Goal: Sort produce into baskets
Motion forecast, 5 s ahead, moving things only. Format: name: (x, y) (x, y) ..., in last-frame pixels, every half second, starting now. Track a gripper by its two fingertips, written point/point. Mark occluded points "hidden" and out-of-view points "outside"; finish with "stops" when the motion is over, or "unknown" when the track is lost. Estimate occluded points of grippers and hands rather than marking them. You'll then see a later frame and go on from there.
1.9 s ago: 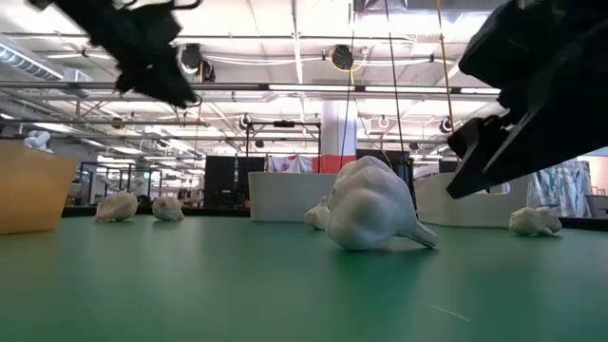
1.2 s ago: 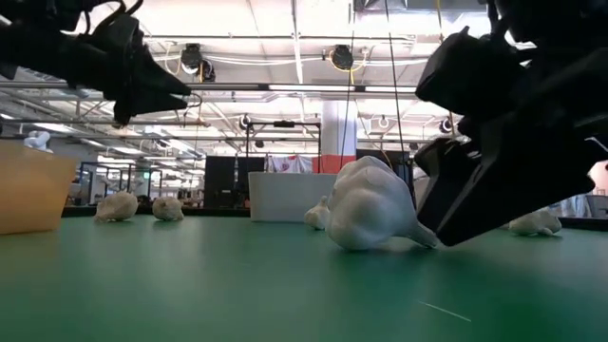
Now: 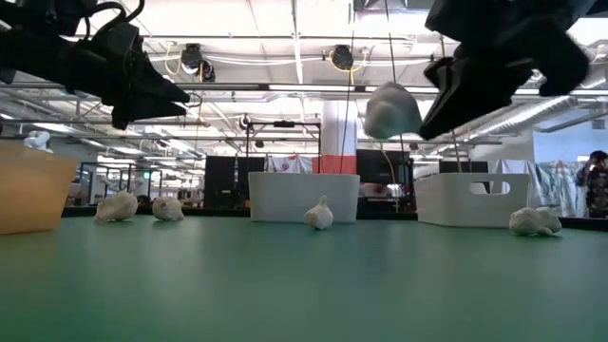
white garlic bulb: (392, 111) (416, 131) (439, 152) hidden hidden hidden hidden hidden hidden hidden hidden
white garlic bulb: (117, 207) (117, 207) (117, 207) (117, 207) (117, 207) (117, 207) (117, 207) (116, 207) (124, 200) (196, 142) (320, 95)
robot's left gripper: (186, 109)/(189, 97) (185, 110)/(189, 97) (185, 110)/(189, 97) (185, 111)/(189, 97) (181, 106)/(188, 85) (136, 144)/(156, 135) (118, 179)/(137, 180) (113, 202)/(131, 208) (112, 213)/(126, 219) (188, 162)/(201, 160) (318, 96)/(329, 84)
robot's right gripper: (421, 137)/(421, 137) (446, 128)/(446, 127) (465, 155)/(465, 154) (468, 169)/(471, 166) (463, 167)/(469, 162) (441, 133)/(446, 134) (439, 107)/(440, 113) (445, 95)/(443, 102) (458, 84)/(453, 94) (493, 79)/(480, 94) (521, 89)/(503, 104)

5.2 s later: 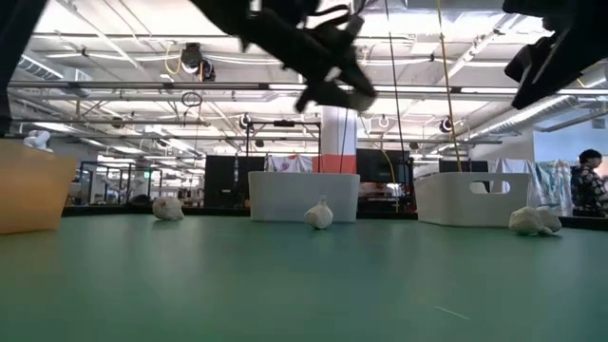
white garlic bulb: (359, 99) (436, 116) (453, 140) hidden hidden hidden hidden hidden hidden hidden hidden
robot's left gripper: (359, 106)/(371, 94) (435, 115)/(448, 103) (454, 139)/(469, 129) (448, 143)/(470, 131) (381, 137)/(401, 130) (290, 109)/(298, 107) (237, 121)/(246, 116) (229, 107)/(238, 97) (229, 106)/(237, 97) (229, 104)/(237, 93) (228, 98)/(236, 88)
robot's right gripper: (537, 91)/(517, 107) (587, 117)/(561, 130) (592, 125)/(565, 135) (590, 125)/(564, 135) (583, 138)/(552, 141) (566, 160)/(533, 162) (574, 211)/(536, 205) (544, 229)/(511, 222) (531, 234)/(505, 227) (497, 186)/(492, 186) (534, 204)/(506, 202)

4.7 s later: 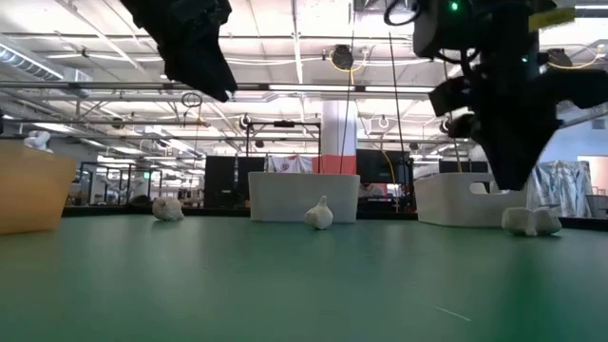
white garlic bulb: (519, 221) (519, 221) (520, 221) (509, 200) hidden hidden hidden hidden hidden hidden hidden
robot's left gripper: (228, 100)/(237, 90) (228, 96)/(237, 85) (316, 40)/outside (464, 51)/outside (576, 127)/outside outside outside outside outside outside outside
robot's right gripper: (515, 190)/(505, 190) (541, 217)/(506, 213) (525, 221)/(507, 219) (515, 210)/(511, 210) (476, 142)/(472, 141) (461, 142)/(461, 141) (457, 157)/(459, 157) (462, 159)/(466, 158) (462, 159)/(465, 157) (462, 159)/(465, 157) (503, 142)/(504, 152)

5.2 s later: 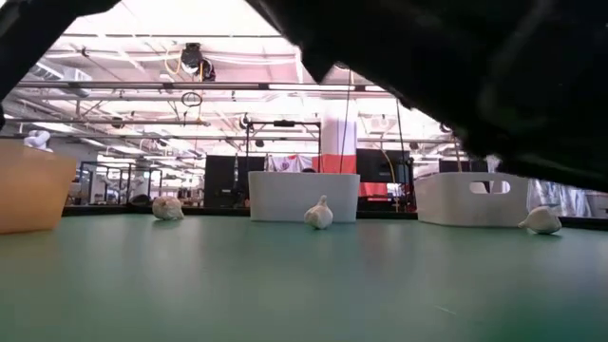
white garlic bulb: hidden hidden hidden hidden hidden hidden hidden hidden (465, 68) (462, 105) hidden
robot's left gripper: outside (457, 173)/(465, 170) (272, 99)/(247, 95) (250, 34)/(238, 21) (244, 39)/(231, 26) (247, 35)/(235, 21) (250, 33)/(239, 18) (223, 28)/(207, 10) (210, 36)/(203, 16) (229, 43)/(224, 13) (231, 36)/(221, 3)
robot's right gripper: (527, 125)/(526, 138) outside outside outside outside outside outside outside (496, 74)/(497, 79) (457, 102)/(461, 102) (460, 160)/(465, 159)

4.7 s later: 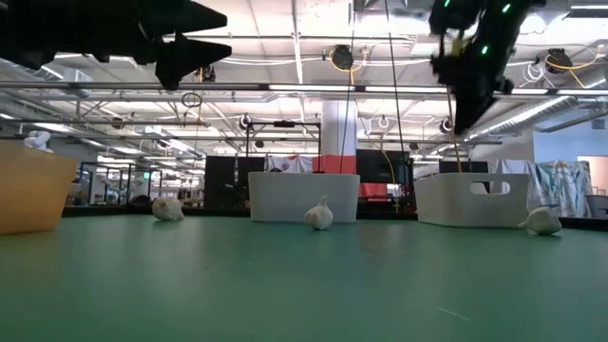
white garlic bulb: (542, 220) (542, 220) (542, 220) (542, 220) (542, 220) (542, 220) (540, 220) (530, 217) (512, 185) (469, 131) (462, 150)
robot's left gripper: (231, 47)/(225, 17) (230, 33)/outside (230, 40)/(216, 5) (232, 49)/(220, 18) (231, 59)/(220, 29) (232, 62)/(222, 34) (231, 64)/(222, 36) (231, 68)/(221, 41) (231, 68)/(221, 41) (231, 74)/(226, 48) (188, 163)/(207, 154)
robot's right gripper: (458, 131)/(461, 131) (462, 170)/(469, 167) (457, 163)/(471, 163) (452, 116)/(464, 131) (496, 114)/(510, 131) (541, 169)/(562, 167) (552, 218)/(568, 209) (533, 232)/(548, 228) (516, 200)/(520, 200) (468, 128)/(471, 128) (465, 156)/(470, 155)

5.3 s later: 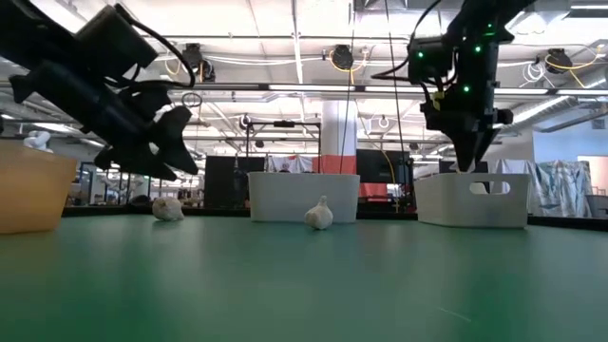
white garlic bulb: (167, 209) (167, 209) (167, 209) (171, 207) (193, 192) (279, 130) (365, 90) (434, 130) hidden hidden hidden
robot's left gripper: (177, 178)/(198, 171) (166, 196)/(188, 192) (157, 208)/(179, 206) (160, 218)/(181, 219) (182, 209)/(194, 209) (280, 110)/(289, 98) (366, 95)/(377, 85) (439, 139)/(450, 129) (458, 146)/(473, 136) (447, 147)/(467, 136) (342, 95)/(353, 80)
robot's right gripper: (465, 171)/(472, 169) (451, 172)/(465, 171) (440, 170)/(456, 170) (435, 153)/(451, 156) (431, 105)/(445, 119) (436, 77)/(449, 96) (444, 56)/(456, 74) (476, 50)/(486, 65) (487, 50)/(495, 65) (488, 49)/(497, 66) (492, 43)/(498, 67)

